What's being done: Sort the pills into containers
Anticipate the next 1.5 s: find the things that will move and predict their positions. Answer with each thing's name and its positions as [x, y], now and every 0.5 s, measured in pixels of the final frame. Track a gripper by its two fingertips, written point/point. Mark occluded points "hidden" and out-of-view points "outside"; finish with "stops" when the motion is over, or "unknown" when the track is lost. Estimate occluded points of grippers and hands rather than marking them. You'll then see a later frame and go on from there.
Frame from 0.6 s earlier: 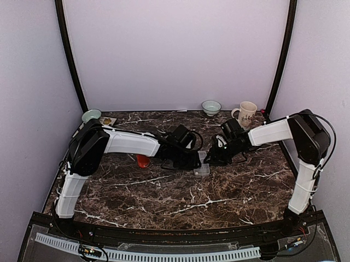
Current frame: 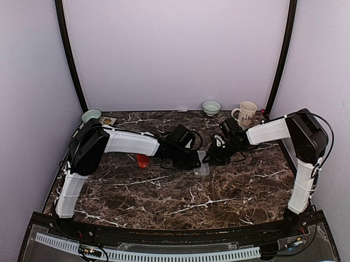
robot's left gripper: [193, 167]/[200, 166] [191, 165]/[200, 165] [190, 157]/[200, 157] [144, 112]/[157, 113]
robot's right gripper: [203, 162]/[207, 164] [200, 160]/[210, 163] [206, 157]/[217, 159] [219, 125]/[237, 128]

